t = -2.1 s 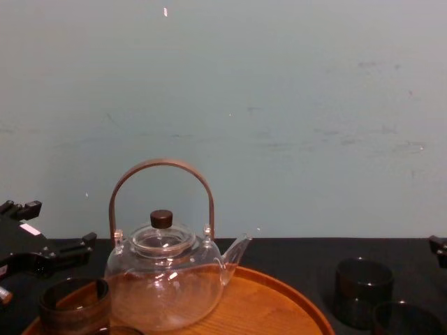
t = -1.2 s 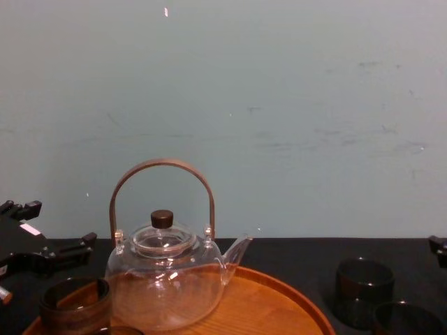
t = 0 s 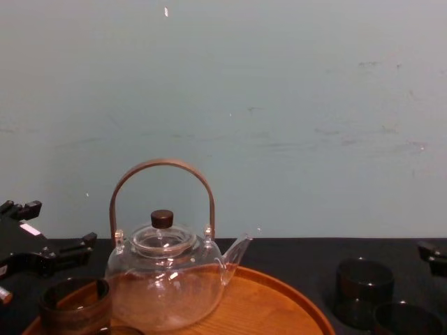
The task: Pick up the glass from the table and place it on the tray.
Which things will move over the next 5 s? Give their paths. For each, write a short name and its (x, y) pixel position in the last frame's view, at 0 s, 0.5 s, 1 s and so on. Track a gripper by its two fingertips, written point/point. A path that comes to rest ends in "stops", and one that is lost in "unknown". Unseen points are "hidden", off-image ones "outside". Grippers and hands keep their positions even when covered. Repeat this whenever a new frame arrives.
right gripper: (421, 248)/(446, 216) (405, 276)/(445, 238) (397, 303)/(443, 260) (421, 321)/(446, 281) outside outside (395, 334)/(437, 323) (388, 334)/(420, 324) (386, 334)/(417, 325) (383, 334)/(414, 324) (379, 334)/(411, 324)

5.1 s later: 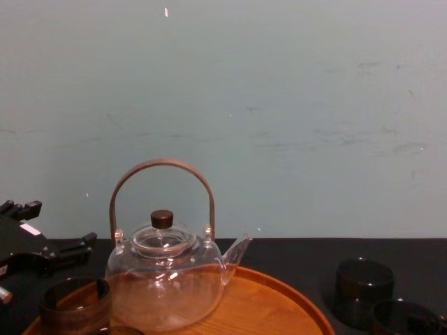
smoky glass cup: (406, 322) (406, 322) (406, 322) (406, 322) (406, 322) (402, 321) (383, 316) (313, 320) (262, 319) (227, 324) (211, 329)
right gripper: (379, 334)/(410, 324) (379, 334)/(410, 324) (379, 334)/(410, 324) (379, 334)/(410, 324) (379, 334)/(410, 324) (373, 334)/(406, 320) (348, 332)/(386, 303) (285, 334)/(319, 308) (235, 334)/(271, 307) (203, 334)/(237, 316) (188, 334)/(222, 326)

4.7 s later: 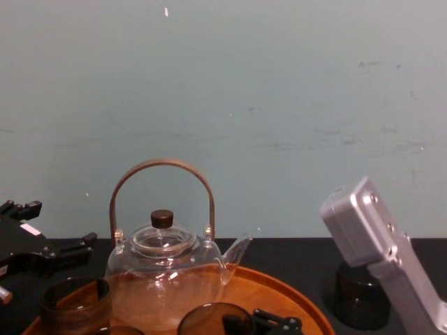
smoky glass cup: (216, 327) (209, 330) (201, 332) (197, 334) (197, 334) (198, 334) stops
right gripper: (192, 334)/(226, 324) (185, 334)/(219, 328) (178, 334)/(212, 332) (171, 334)/(210, 334) (167, 334)/(213, 334) (171, 334)/(219, 317) (191, 329)/(242, 277) (290, 311)/(339, 266) (370, 301)/(419, 271) (379, 300)/(427, 274) (371, 300)/(418, 277)

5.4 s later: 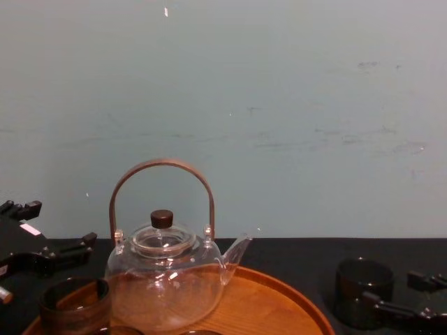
smoky glass cup: (364, 293) (364, 293) (364, 293) (365, 292) (361, 286) (353, 276) (346, 266) (304, 268) (266, 279) (254, 289) (254, 298)
right gripper: (365, 300)/(411, 279) (355, 294)/(400, 274) (348, 292)/(391, 272) (344, 294)/(385, 273) (338, 289)/(378, 268) (331, 280)/(371, 258) (323, 271)/(363, 247) (282, 275)/(321, 249) (244, 288)/(283, 260) (232, 298)/(272, 268) (232, 306)/(273, 273)

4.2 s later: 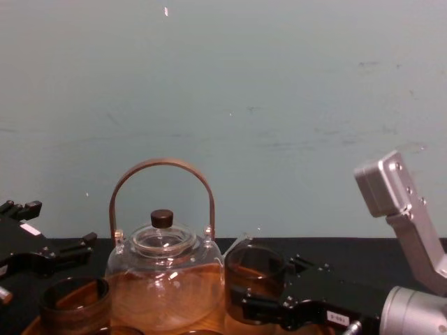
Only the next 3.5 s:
smoky glass cup: (254, 284) (254, 293) (254, 302) (254, 306) stops
right gripper: (233, 293)/(271, 265) (232, 301)/(272, 270) (232, 309)/(273, 275) (233, 308)/(275, 274) (244, 263)/(288, 229) (316, 228)/(360, 200) (386, 250)/(433, 224) (400, 260)/(446, 235)

